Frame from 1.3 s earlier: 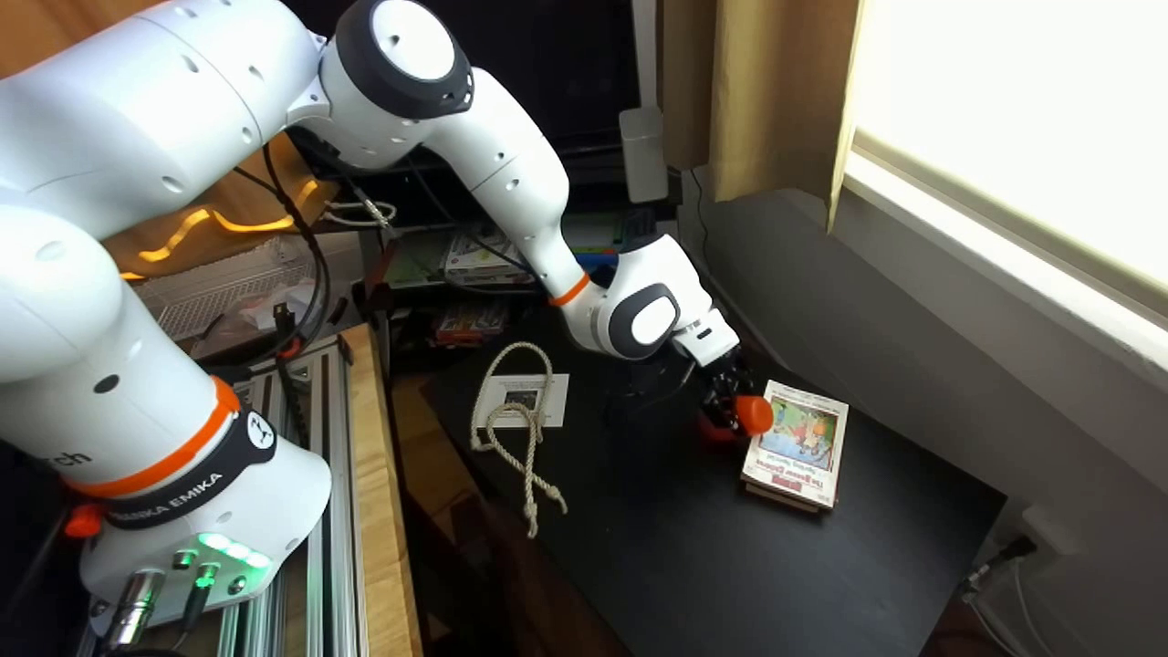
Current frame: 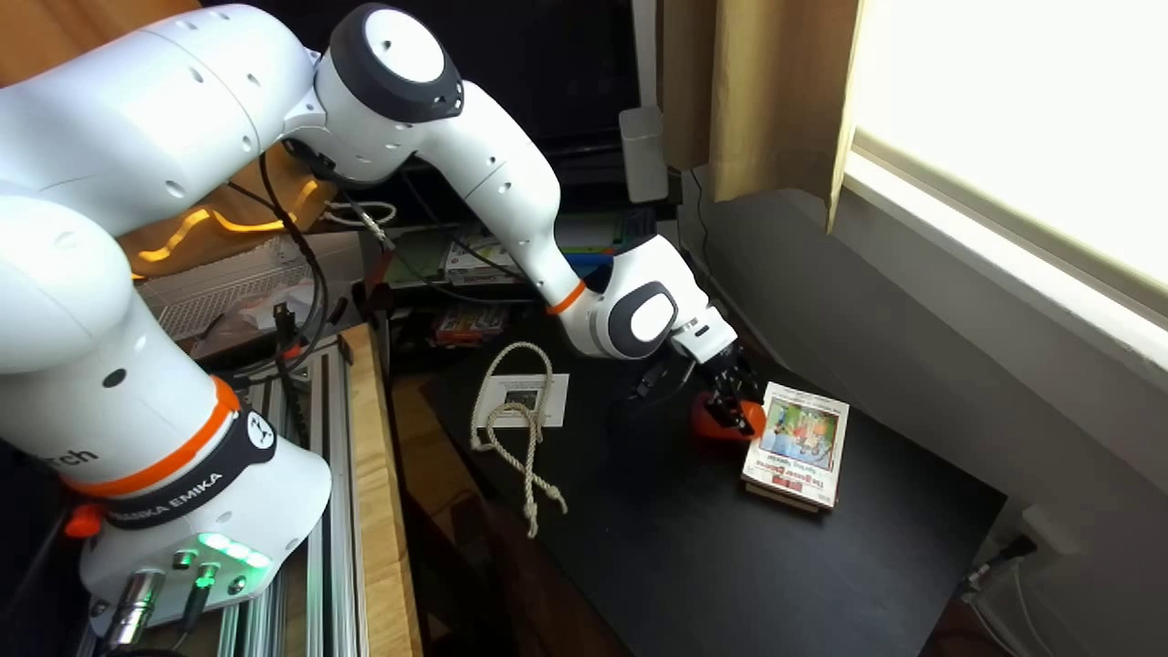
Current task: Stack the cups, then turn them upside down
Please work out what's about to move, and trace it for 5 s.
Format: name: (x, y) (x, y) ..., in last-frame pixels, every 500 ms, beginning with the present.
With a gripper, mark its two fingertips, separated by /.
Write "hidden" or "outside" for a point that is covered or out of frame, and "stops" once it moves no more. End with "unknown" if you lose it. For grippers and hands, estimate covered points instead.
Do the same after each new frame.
gripper: (750, 430)/(758, 404) (750, 397)/(757, 373) (739, 405)/(746, 383) (744, 407)/(750, 385) (746, 407)/(755, 387) (741, 409)/(752, 389) (741, 410)/(752, 390) (740, 408)/(753, 384) (741, 406)/(755, 378) (761, 378)/(777, 346) (756, 366)/(767, 329)

